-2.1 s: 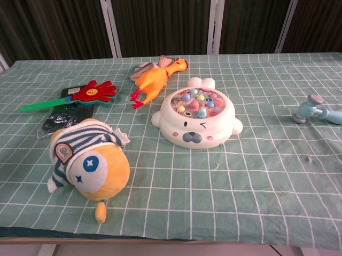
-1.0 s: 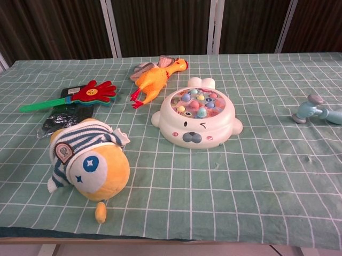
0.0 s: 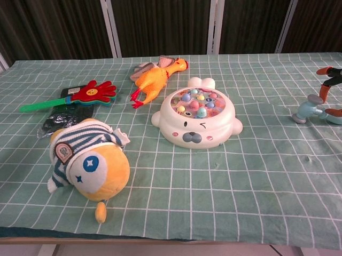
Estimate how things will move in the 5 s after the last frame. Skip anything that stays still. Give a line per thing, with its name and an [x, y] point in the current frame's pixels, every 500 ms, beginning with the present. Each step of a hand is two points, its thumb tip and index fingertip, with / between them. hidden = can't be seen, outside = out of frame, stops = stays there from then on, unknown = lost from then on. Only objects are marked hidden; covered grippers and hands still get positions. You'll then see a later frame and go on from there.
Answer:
five-fingered robot hand: [325, 111]/[322, 102] [318, 113]/[315, 100] [318, 112]/[316, 101] [319, 112]/[316, 102] [318, 113]/[316, 102] [317, 113]/[316, 103] [317, 113]/[316, 103] [317, 113]/[316, 104] stops

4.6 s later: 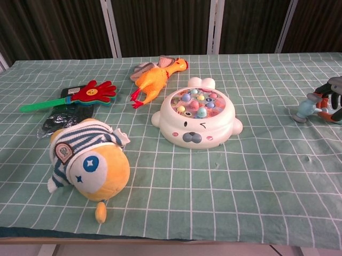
light blue toy hammer: [320, 110] [320, 110] [320, 110] [320, 110] [320, 110] [317, 100] [292, 76] [252, 69] [229, 80] [215, 93] [215, 94]
five-fingered robot hand: [317, 113]/[318, 105] [317, 114]/[319, 105] [317, 114]/[319, 106] [317, 114]/[319, 106] [317, 114]/[319, 106] [314, 104]/[316, 96] [289, 80]/[291, 71] [248, 73]/[247, 64] [226, 84]/[223, 75] [214, 96]/[210, 88] [215, 97]/[211, 89]

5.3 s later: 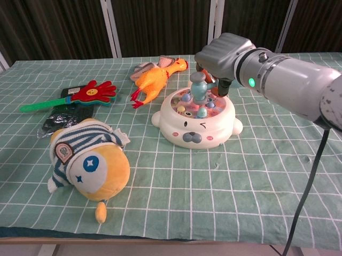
light blue toy hammer: [212, 86] [199, 87] [202, 87] [201, 84] [198, 76] [192, 81] [196, 83] [203, 77] [236, 77] [287, 98] [302, 112]
five-fingered robot hand: [211, 90]/[206, 81] [199, 91]/[194, 83] [203, 91]/[198, 82] [203, 88]/[198, 79] [199, 79]/[194, 71] [194, 84]/[189, 76] [198, 87]/[192, 78] [203, 82]/[199, 73] [234, 82]/[233, 73] [284, 103]/[286, 94] [299, 117]/[301, 108]

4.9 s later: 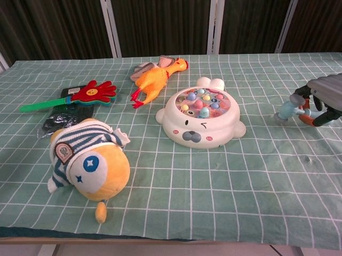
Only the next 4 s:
light blue toy hammer: [302, 111] [302, 115] [303, 116] [305, 117] [307, 117] [310, 117] [311, 116] [308, 113] [306, 111]
five-fingered robot hand: [299, 116]/[301, 107] [298, 121]/[300, 111] [299, 121]/[301, 111] [300, 122]/[303, 113] [303, 123]/[305, 113] [306, 123]/[305, 112] [308, 123]/[303, 109] [306, 119]/[299, 104] [307, 117]/[298, 101]

